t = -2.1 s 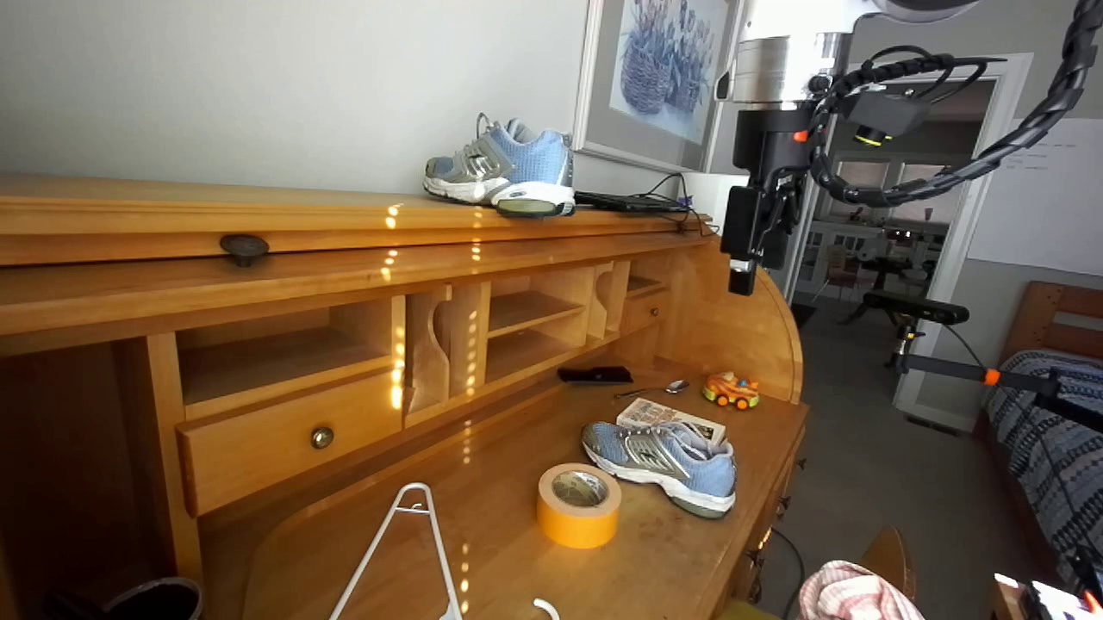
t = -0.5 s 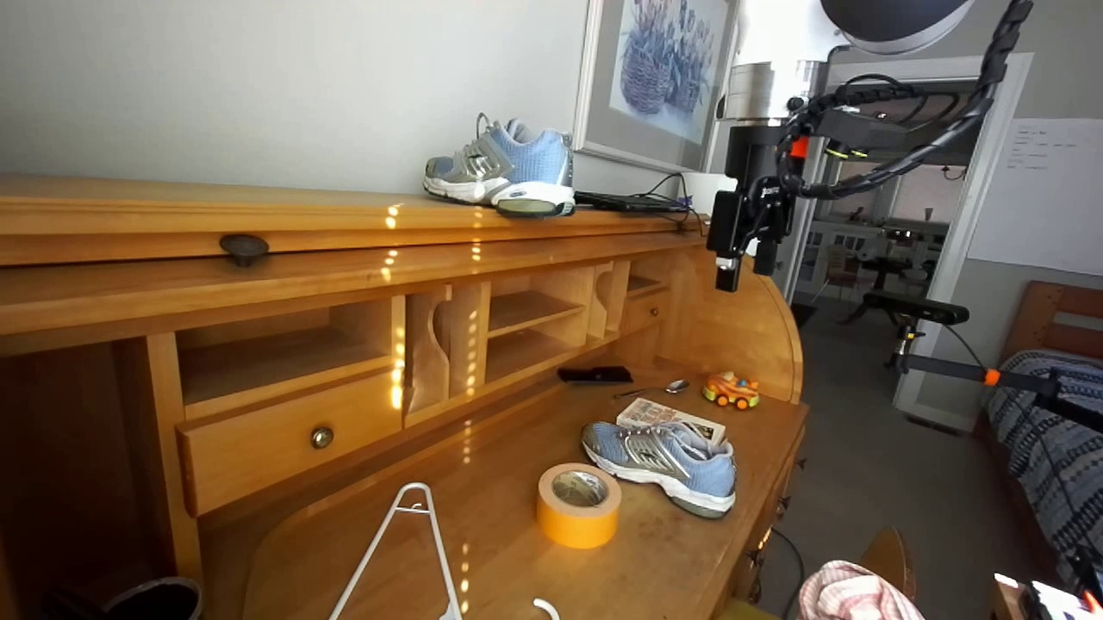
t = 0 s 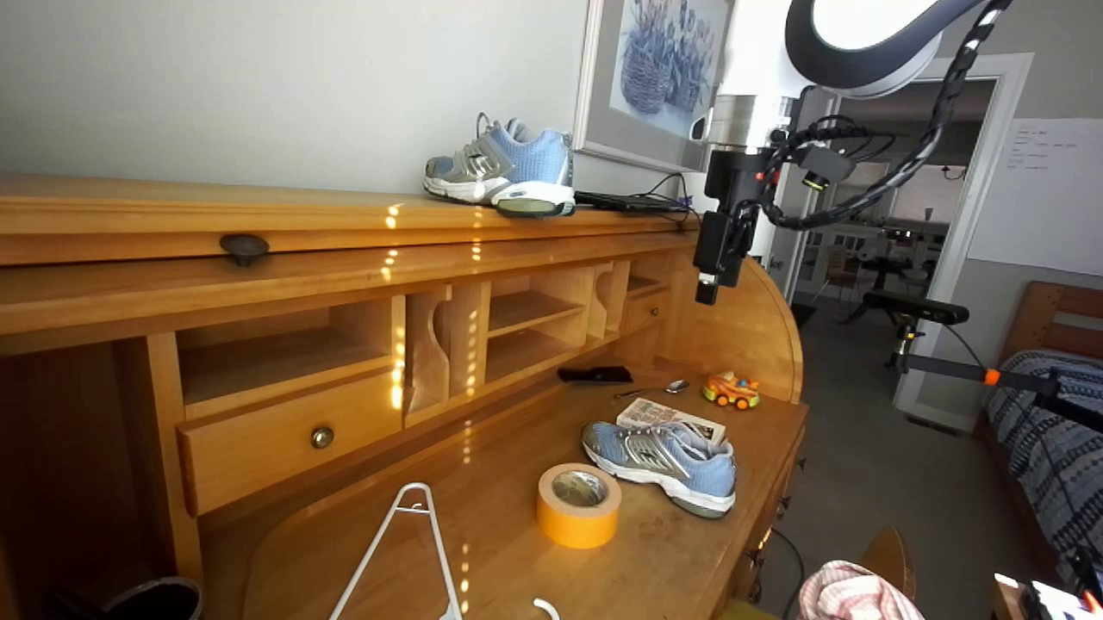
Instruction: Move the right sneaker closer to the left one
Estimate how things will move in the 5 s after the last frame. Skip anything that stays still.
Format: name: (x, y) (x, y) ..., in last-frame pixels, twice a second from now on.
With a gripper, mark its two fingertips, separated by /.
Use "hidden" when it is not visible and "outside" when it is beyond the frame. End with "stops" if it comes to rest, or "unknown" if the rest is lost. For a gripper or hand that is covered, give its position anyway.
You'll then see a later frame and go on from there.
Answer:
gripper: (727, 286)/(707, 303) (707, 318)/(697, 341) (706, 333)/(696, 355) (725, 360)/(706, 378) (730, 393)/(710, 413) (714, 420)/(696, 443) (705, 433)/(688, 458) (692, 438)/(677, 464) (690, 443)/(672, 470) (694, 468)/(680, 486) (695, 472)/(693, 475)

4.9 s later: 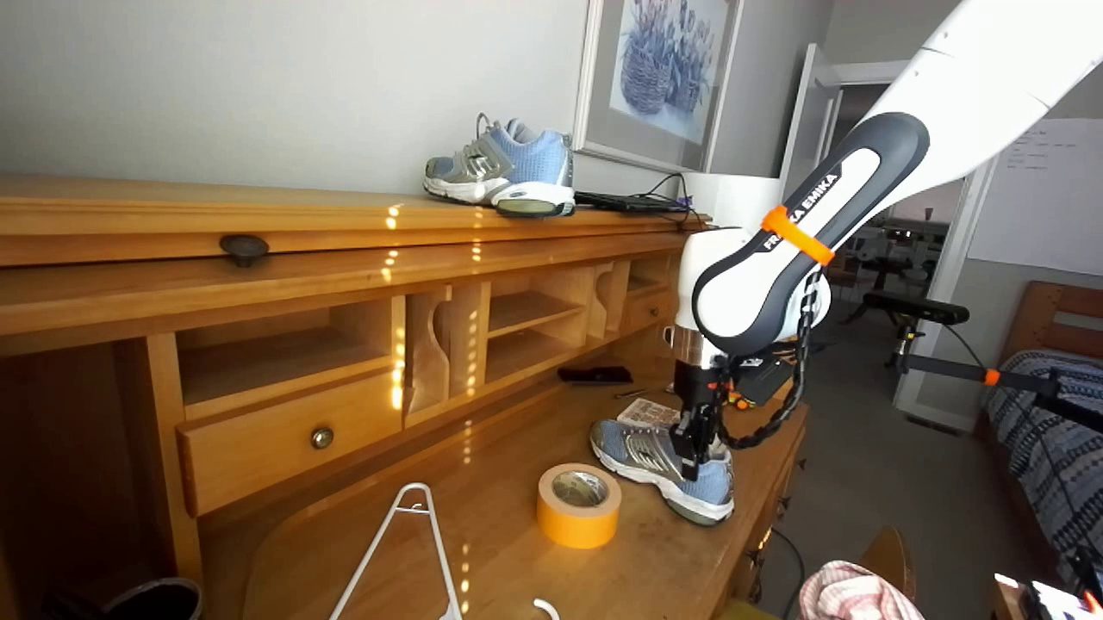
blue and silver sneaker: (667, 468) (682, 464) (698, 436) (715, 407) (728, 357) (720, 288) (700, 220) (685, 183) (681, 174) (675, 171) (658, 155)
gripper: (695, 473)/(691, 477) (708, 461)/(706, 463) (715, 441)/(713, 444) (745, 406)/(744, 409) (770, 350)/(769, 353) (769, 277)/(768, 280) (746, 211)/(744, 214) (730, 162)/(729, 164) (729, 165)/(728, 168) (726, 163)/(724, 166) (701, 143)/(700, 146)

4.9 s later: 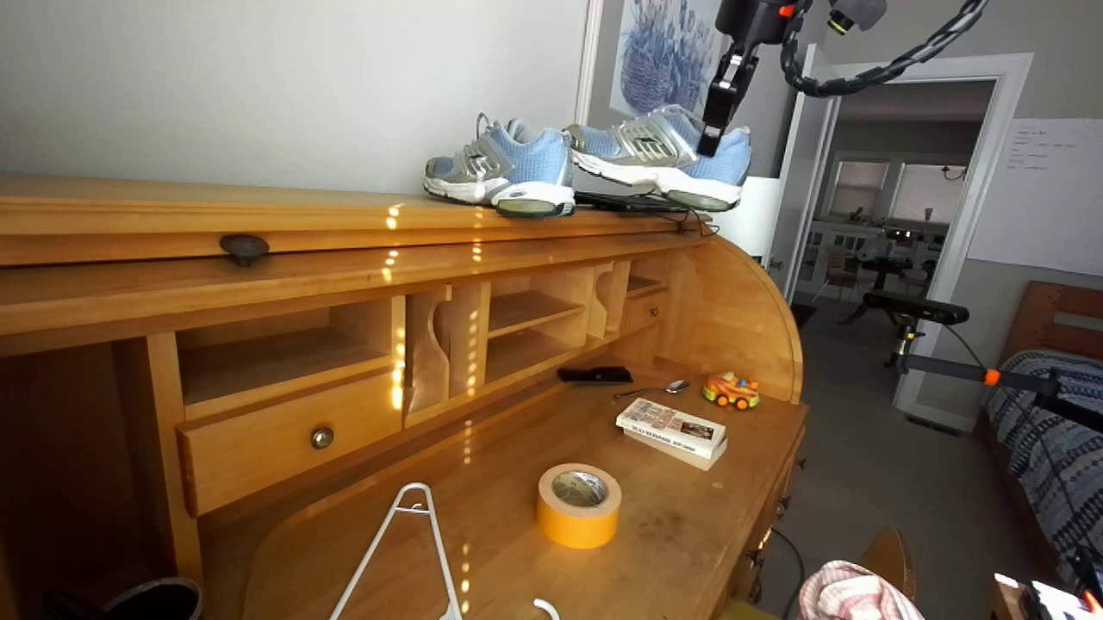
blue and silver sneaker: (662, 158) (646, 146) (627, 145) (610, 151) (596, 163) (586, 164) (579, 165) (577, 171) stops
gripper: (708, 149)/(706, 151) (689, 136)/(688, 138) (673, 132)/(671, 134) (647, 142)/(645, 144) (625, 153)/(623, 154) (611, 154)/(609, 156) (603, 155)/(602, 157) (597, 158)/(594, 160) (596, 142)/(582, 153) (599, 148)/(581, 162) (597, 160)/(588, 167)

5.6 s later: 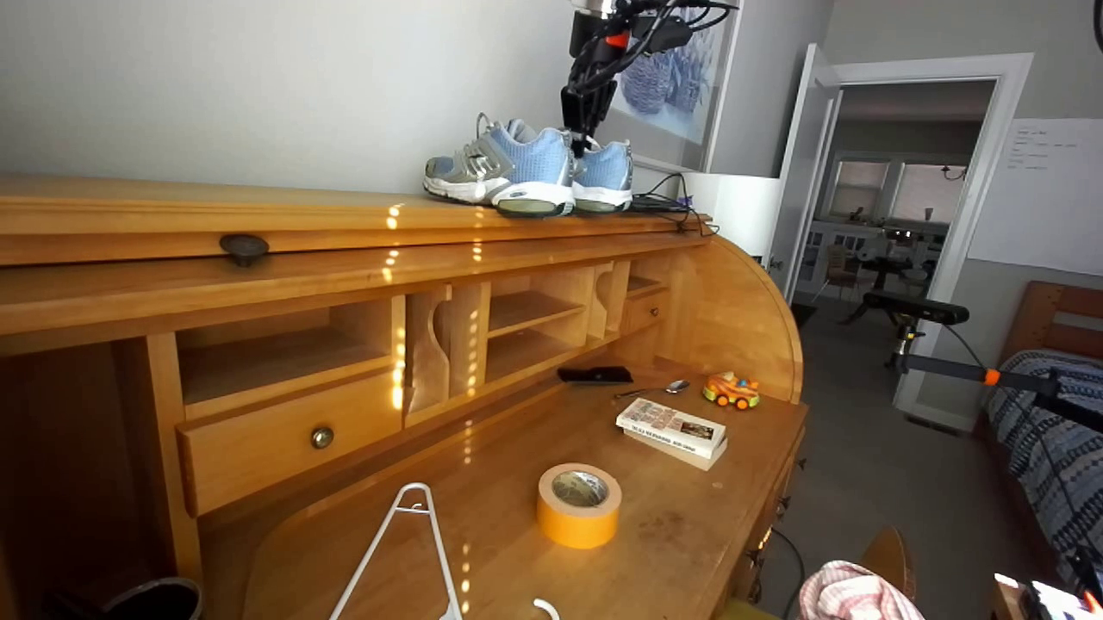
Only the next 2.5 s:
gripper: (585, 150)/(578, 154) (575, 144)/(562, 150) (583, 120)/(555, 131) (595, 104)/(564, 109) (633, 96)/(598, 97) (675, 111)/(643, 106)

